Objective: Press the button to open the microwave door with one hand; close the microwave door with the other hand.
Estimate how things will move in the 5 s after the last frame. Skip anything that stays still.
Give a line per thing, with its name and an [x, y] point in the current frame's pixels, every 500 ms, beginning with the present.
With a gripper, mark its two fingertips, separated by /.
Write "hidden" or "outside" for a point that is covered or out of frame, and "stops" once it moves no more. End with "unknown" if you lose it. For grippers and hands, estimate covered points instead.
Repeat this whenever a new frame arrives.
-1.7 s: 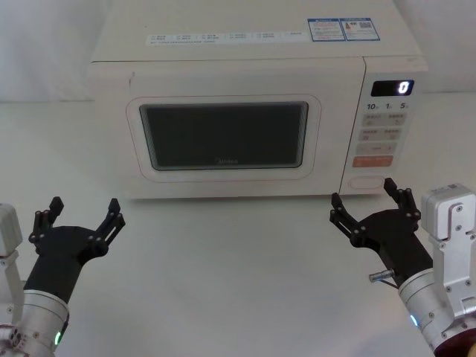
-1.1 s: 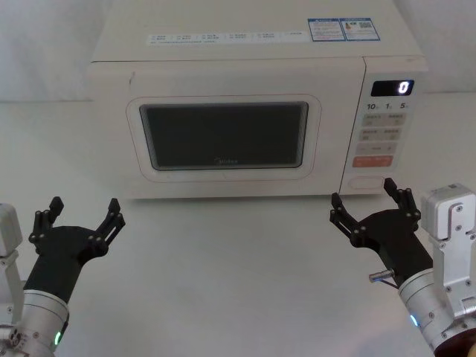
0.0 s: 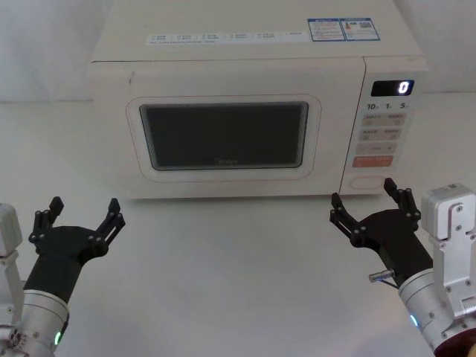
right gripper: [335, 196]/[388, 181] [345, 192]/[378, 183] [352, 190]/[372, 185] [358, 190]/[368, 188] [364, 190]/[370, 188] [369, 189]/[375, 188] [375, 188]/[380, 187] [375, 187]/[381, 186] [373, 186]/[379, 185] [373, 183]/[379, 183] [368, 181]/[374, 180]

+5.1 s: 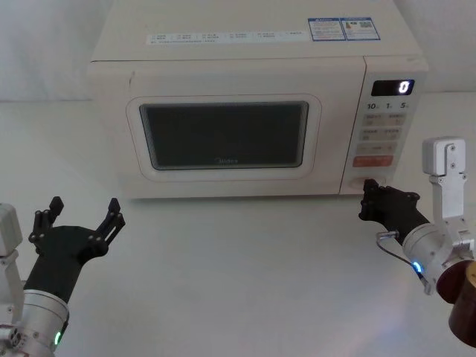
white microwave door with window: [229, 127] [229, 127] [229, 127] [229, 127] [227, 127] [230, 138] [210, 187] [152, 208] [131, 212] [127, 213] [127, 213]
right gripper: [367, 181]/[373, 180] [368, 180]/[374, 179] [369, 179]/[375, 179] [369, 178]/[374, 178] [365, 177]/[371, 177] [361, 176]/[367, 176] [362, 177]/[368, 177] [369, 178]/[375, 178] [377, 179]/[383, 178] [390, 176]/[396, 175] [409, 170]/[415, 168]

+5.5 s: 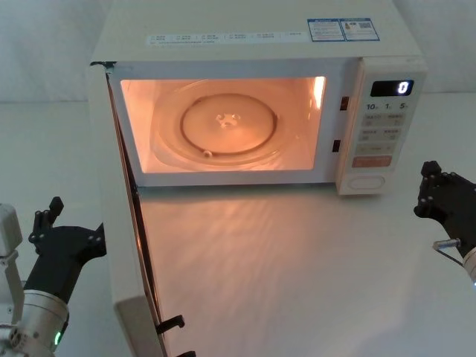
left gripper: [58, 199]/[114, 201] [58, 199]/[114, 201] [58, 199]/[114, 201] [58, 199]/[114, 201] [58, 199]/[114, 201] [58, 199]/[114, 201] [60, 199]/[112, 200] [68, 199]/[103, 200] [78, 200]/[91, 201] [81, 202]/[87, 202] [71, 188]/[78, 189]
right gripper: [427, 164]/[434, 162] [414, 164]/[442, 159] [402, 165]/[453, 157] stops

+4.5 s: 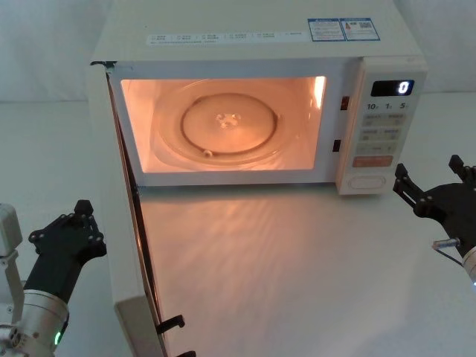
white microwave door with window: [127, 213] [127, 213] [127, 213] [127, 213] [192, 209] [210, 188] [228, 168] [232, 158] [232, 147] [231, 139] [230, 133]
left gripper: [81, 202]/[87, 202] [71, 188]/[78, 189] [55, 161]/[63, 162] [81, 152]/[88, 155] [133, 144]/[141, 147] [193, 136]/[200, 139] [253, 128]/[260, 132] [292, 127]/[298, 131] [306, 114]/[312, 117] [316, 102]/[322, 105] [320, 92]/[326, 95]

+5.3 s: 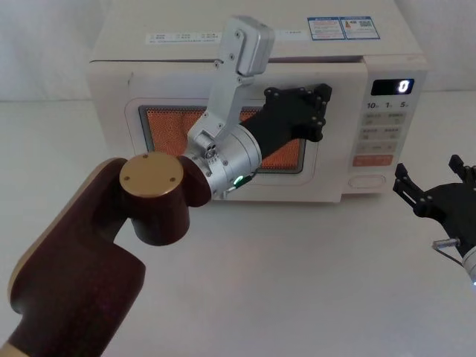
left gripper: [324, 86]/[329, 89] [323, 97]/[329, 100] [322, 108]/[328, 111] [268, 123]/[274, 126] [188, 141]/[195, 143] [122, 158]/[128, 159] [56, 175]/[62, 175] [46, 181]/[54, 181] [51, 183]/[62, 183] [55, 186]/[69, 186] [43, 185]/[82, 184]

